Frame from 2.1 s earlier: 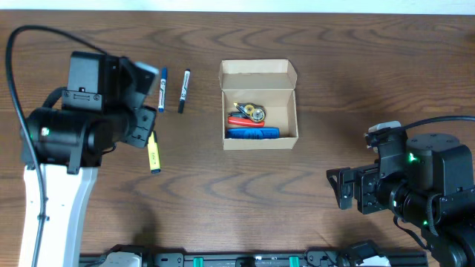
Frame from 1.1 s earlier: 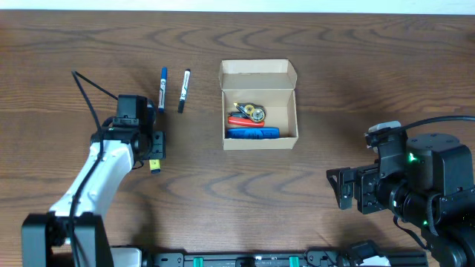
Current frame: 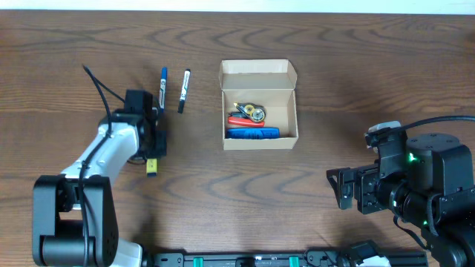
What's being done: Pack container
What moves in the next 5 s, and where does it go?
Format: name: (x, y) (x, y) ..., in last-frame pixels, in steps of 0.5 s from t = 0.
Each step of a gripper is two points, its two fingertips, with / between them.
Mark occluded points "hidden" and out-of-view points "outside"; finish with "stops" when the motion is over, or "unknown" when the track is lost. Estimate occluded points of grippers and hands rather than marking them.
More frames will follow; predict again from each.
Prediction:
yellow highlighter: (152, 155) (183, 98) (270, 105) (281, 114) (284, 118) stops
robot's left gripper: (149, 150)/(155, 149) (185, 91)/(192, 91) (270, 101)/(276, 101) (280, 105)/(286, 104) (280, 107)/(292, 106) (275, 109)/(288, 110) (167, 71)/(188, 74) (160, 77)/(181, 84) (176, 84)/(193, 91) (181, 85)/(197, 91) (180, 87)/(196, 94)

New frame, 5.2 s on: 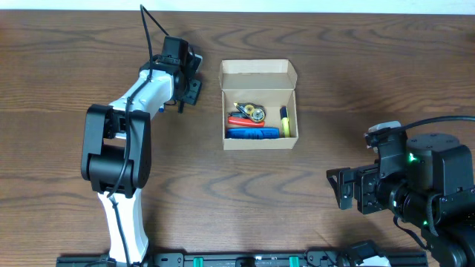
black-capped marker: (184, 90) (180, 85) (177, 80) hidden hidden hidden hidden (252, 127) stops
robot's left gripper: (181, 88)/(195, 93) (186, 95)/(187, 96) (184, 64)/(185, 65) (257, 108)/(257, 109) (260, 121)/(260, 123) (256, 111)/(255, 123) (211, 59)/(219, 74) (136, 60)/(158, 68) (151, 83)/(170, 87) (156, 86)/(175, 88) (159, 91)/(176, 92)

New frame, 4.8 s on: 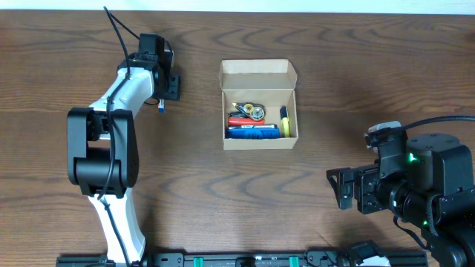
blue-capped marker: (163, 89) (164, 90) (167, 77) (216, 89) (256, 115) (253, 124) stops
robot's left gripper: (157, 89)/(176, 90) (165, 91)/(170, 92) (165, 90)/(167, 90) (234, 81)/(234, 83) (256, 117)/(256, 118) (255, 117)/(255, 130) (251, 102)/(253, 110) (194, 88)/(195, 88) (178, 92)/(179, 92) (176, 89)/(177, 90) (170, 88)/(171, 88)
robot's right gripper: (328, 173)/(373, 163) (328, 173)/(373, 163) (328, 173)/(373, 163) (328, 173)/(373, 163) (328, 173)/(373, 163) (328, 173)/(373, 163) (328, 173)/(373, 163) (328, 173)/(373, 163) (328, 163)/(361, 154) (335, 138)/(335, 138) (312, 113)/(312, 113)

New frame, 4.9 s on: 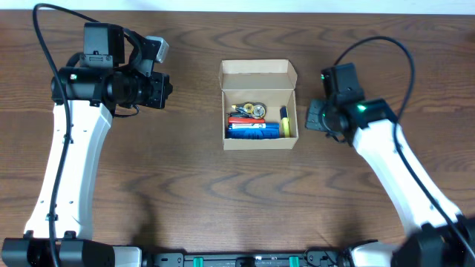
yellow highlighter: (285, 122) (284, 122) (282, 121) (280, 120) (280, 120) (280, 119) (280, 119) (279, 118) (279, 118) (280, 117) (275, 111)
blue-capped marker: (253, 126) (252, 126) (250, 126) (249, 125) (249, 125) (249, 125) (249, 125) (249, 125) (249, 125) (249, 124) (246, 119)
cardboard box with lid: (259, 105) (258, 105) (256, 105) (254, 105) (253, 104) (253, 104) (252, 104) (252, 103) (252, 103) (252, 99) (246, 84)
correction tape dispenser: (251, 111) (249, 111) (248, 111) (246, 111) (245, 111) (245, 111) (244, 111) (244, 111) (243, 111) (245, 109) (240, 105)
red stapler: (246, 121) (245, 120) (243, 120) (242, 120) (241, 120) (241, 120) (241, 120) (241, 120) (241, 120) (241, 119) (237, 115)
robot's left gripper: (170, 88)/(171, 88) (170, 87)/(171, 88) (170, 87)/(171, 87) (170, 84)/(171, 84) (177, 77)/(178, 77) (203, 77)/(203, 77) (211, 74)/(211, 74) (209, 72)/(209, 72) (204, 78)/(204, 77) (214, 79)/(215, 78) (215, 66)/(216, 66)
robot's right gripper: (317, 116)/(317, 116) (296, 112)/(296, 112) (293, 100)/(293, 100) (291, 92)/(291, 92) (299, 88)/(299, 88) (296, 86)/(296, 86) (284, 73)/(284, 73) (283, 72)/(283, 72) (282, 72)/(282, 72) (281, 70)/(281, 70) (276, 60)/(276, 60)

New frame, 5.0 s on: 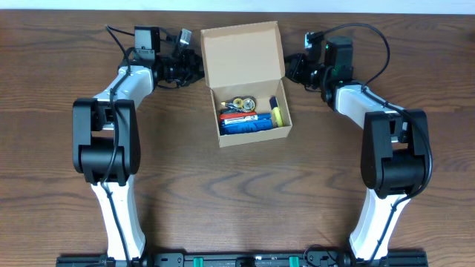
cardboard box with lid: (246, 84) (246, 96) (250, 112) (252, 112) (252, 112) (251, 112) (250, 113) (248, 113) (242, 113) stops
robot's left gripper: (215, 66)/(216, 66) (214, 54)/(214, 54) (219, 101)/(219, 101) (229, 116)/(229, 116) (228, 130)/(228, 130) (226, 132)/(227, 133) (216, 122)/(216, 122) (210, 127)/(210, 128) (209, 129)/(210, 129) (191, 140)/(191, 140) (172, 197)/(172, 198)
robot's right gripper: (276, 60)/(276, 60) (272, 60)/(272, 60) (276, 75)/(276, 75) (281, 96)/(281, 96) (281, 109)/(281, 109) (283, 110)/(283, 110) (305, 114)/(305, 114) (293, 118)/(293, 118) (284, 121)/(284, 121) (294, 134)/(294, 134) (337, 193)/(337, 193)

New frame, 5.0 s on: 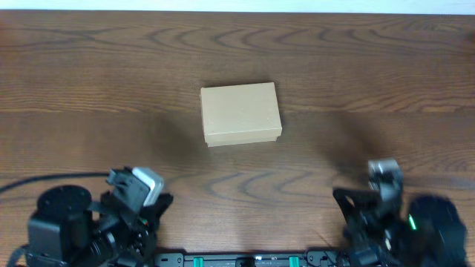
robot's left gripper: (172, 197)/(172, 198) (167, 191)/(198, 215) (166, 196)/(198, 217) (137, 183)/(176, 201) (150, 167)/(184, 183) (157, 163)/(190, 179) stops
robot's right gripper: (337, 193)/(337, 193) (331, 228)/(365, 218) (331, 233)/(363, 226) (330, 233)/(363, 226) (330, 233)/(363, 226) (330, 233)/(363, 226) (330, 233)/(363, 226) (330, 233)/(363, 226) (320, 186)/(358, 174) (298, 176)/(332, 163) (298, 175)/(332, 162)

